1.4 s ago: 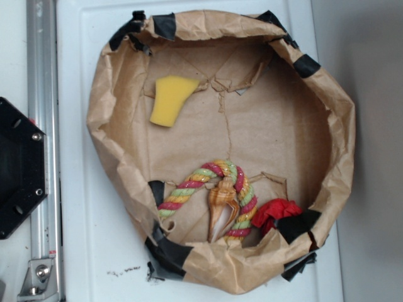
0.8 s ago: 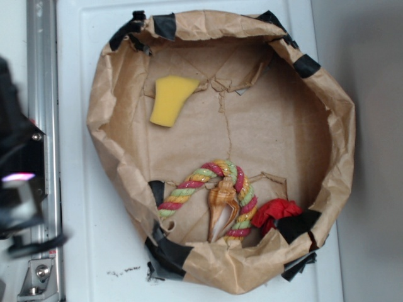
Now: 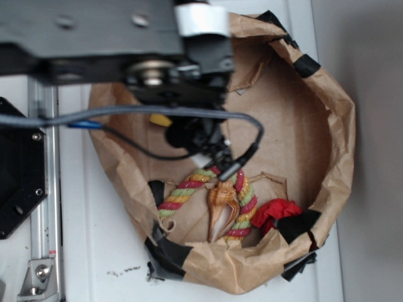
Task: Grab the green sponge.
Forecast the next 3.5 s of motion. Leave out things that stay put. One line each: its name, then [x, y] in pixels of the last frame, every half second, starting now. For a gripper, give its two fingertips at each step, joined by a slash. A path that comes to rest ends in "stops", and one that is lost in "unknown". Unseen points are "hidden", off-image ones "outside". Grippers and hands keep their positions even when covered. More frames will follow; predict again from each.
black robot gripper: [222, 165]/[188, 101] [239, 153]/[206, 95] [220, 135]/[187, 81] [207, 134]/[174, 80] [197, 131]/[168, 83] [191, 124]/[173, 91] [202, 133]/[189, 104] [215, 143]/[207, 113]

